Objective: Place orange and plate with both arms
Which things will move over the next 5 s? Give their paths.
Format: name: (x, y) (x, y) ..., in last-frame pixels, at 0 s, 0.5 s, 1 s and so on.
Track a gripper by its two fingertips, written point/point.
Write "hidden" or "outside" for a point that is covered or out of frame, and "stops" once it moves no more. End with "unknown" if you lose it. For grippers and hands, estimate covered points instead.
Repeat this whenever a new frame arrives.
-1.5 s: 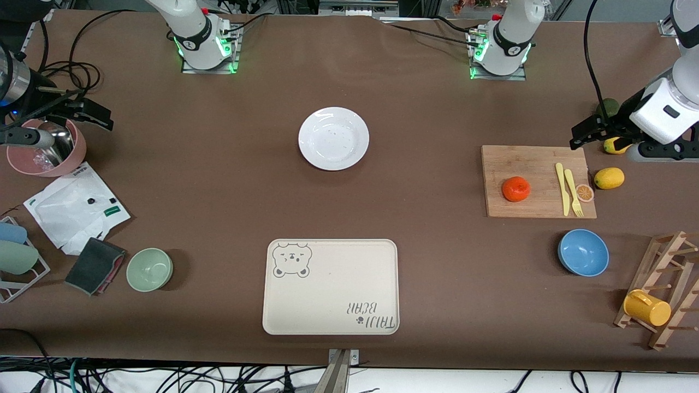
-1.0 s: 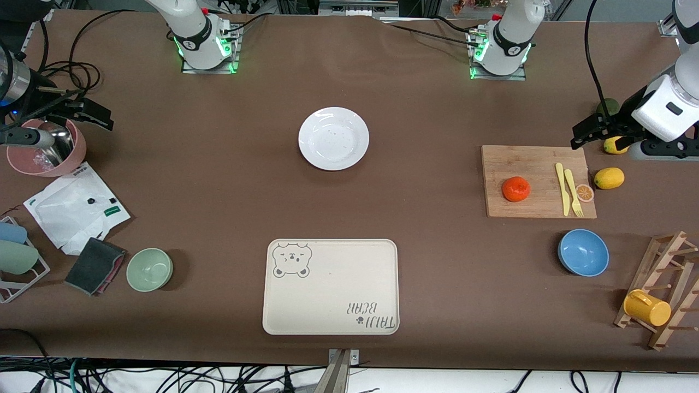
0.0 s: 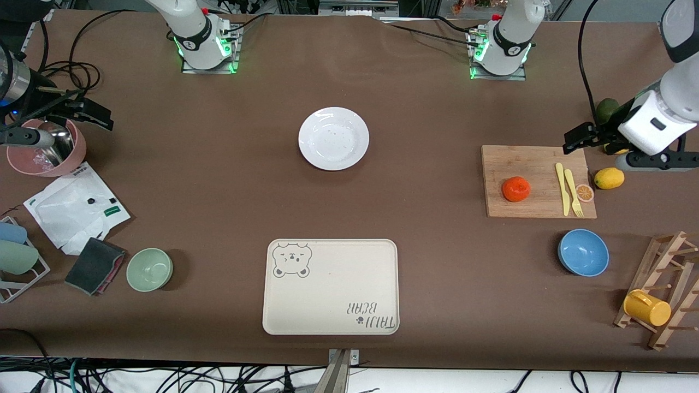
orange fruit: (517, 189) (517, 189) (517, 189) (517, 189) (517, 189) (515, 190) (503, 189) (465, 179) (397, 151) (345, 129) hidden
robot's left gripper: (565, 150)/(605, 151) (547, 170)/(584, 171) (528, 192)/(560, 191) (513, 193)/(543, 192) (505, 188)/(533, 188) (502, 189)/(528, 188) (499, 193)/(522, 191) (457, 181)/(479, 176) (382, 152)/(404, 142) (327, 130)/(346, 119) (322, 134)/(341, 122)

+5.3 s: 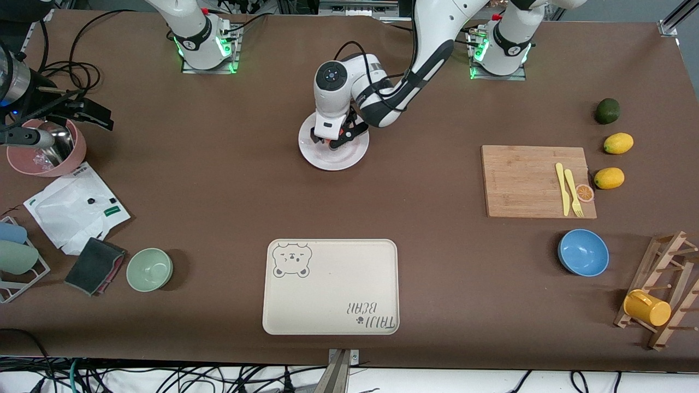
robot's left gripper: (322, 139)/(344, 126) (334, 144)/(358, 130) (372, 156)/(401, 144) (432, 194)/(465, 184) (501, 186)/(543, 183) (546, 161)/(590, 165) (548, 144)/(590, 147) (561, 145)/(603, 147) (567, 145)/(609, 146) (555, 151)/(596, 153) (553, 153)/(594, 155)
robot's right gripper: (68, 123)/(110, 126) (80, 128)/(121, 130) (138, 148)/(177, 144) (214, 165)/(243, 163) (263, 160)/(285, 160) (267, 144)/(286, 141) (280, 140)/(297, 134) (292, 141)/(308, 136) (300, 142)/(310, 139) (309, 145)/(311, 144) (310, 146)/(311, 146)

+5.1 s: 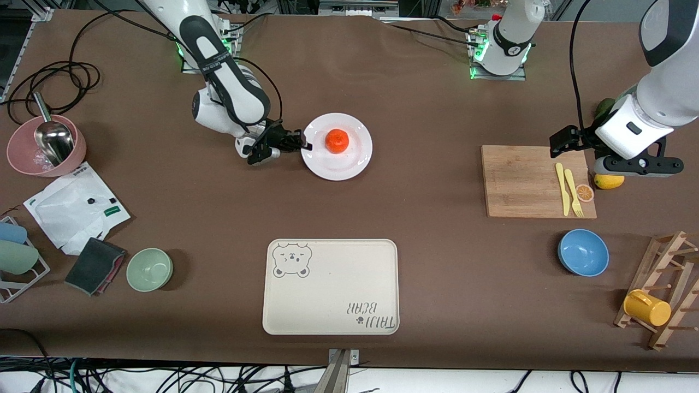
orange fruit: (337, 141) (343, 156) (343, 178) (333, 218) (327, 248) (323, 275) (331, 270) (341, 269) (359, 287) (355, 279) (350, 281)
white plate: (336, 146) (341, 162) (341, 183) (330, 225) (324, 256) (320, 282) (328, 278) (335, 275) (336, 280) stops
robot's right gripper: (310, 148)/(311, 148) (314, 160)/(315, 160) (312, 178)/(314, 177) (300, 223)/(301, 223) (289, 259)/(290, 259) (293, 271)/(293, 271) (300, 268)/(301, 268) (308, 264)/(309, 264) (305, 268)/(306, 268) (296, 270)/(302, 270) (283, 273)/(298, 270)

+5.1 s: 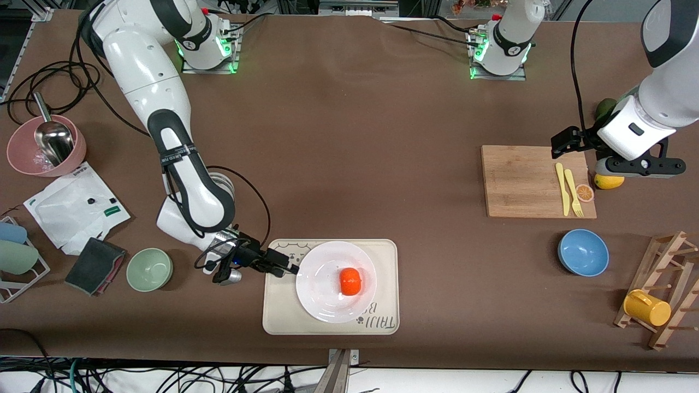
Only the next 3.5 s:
robot's right gripper: (283, 274)/(297, 271) (274, 272)/(293, 265) (244, 238)/(267, 227) (196, 203)/(221, 191) (158, 181)/(191, 171) (127, 132)/(166, 132) (93, 120)/(134, 123) (68, 123)/(109, 125)

